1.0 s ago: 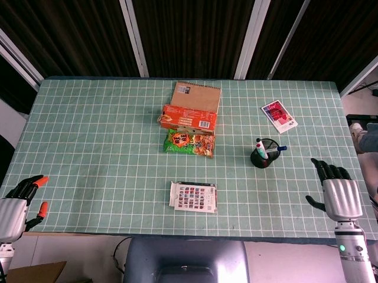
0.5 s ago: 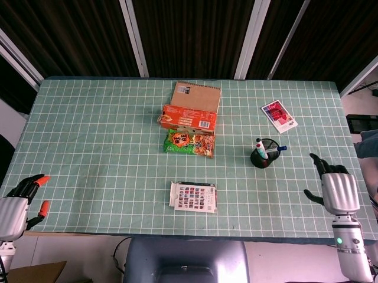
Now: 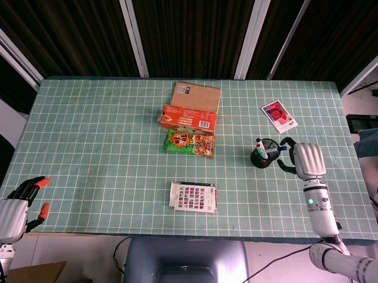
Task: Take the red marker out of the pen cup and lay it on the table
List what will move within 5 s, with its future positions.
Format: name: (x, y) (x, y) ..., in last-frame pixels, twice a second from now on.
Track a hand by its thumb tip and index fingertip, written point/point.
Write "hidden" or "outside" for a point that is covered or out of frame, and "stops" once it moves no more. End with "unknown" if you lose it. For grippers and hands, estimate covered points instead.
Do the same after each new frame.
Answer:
red marker: (263, 153) (263, 153) (262, 153) (262, 153) (262, 153) (262, 152) (245, 160) (252, 175) (262, 175) (261, 175) (257, 175)
right robot hand: (278, 161)/(281, 143) (264, 156)/(263, 142) (262, 152)/(260, 142) (260, 151)/(259, 143) (260, 151)/(259, 143) (259, 151)/(259, 142) (245, 164)/(243, 154) (248, 177)/(245, 168) (254, 178)/(252, 169) (255, 180)/(252, 165) (266, 186)/(267, 155)

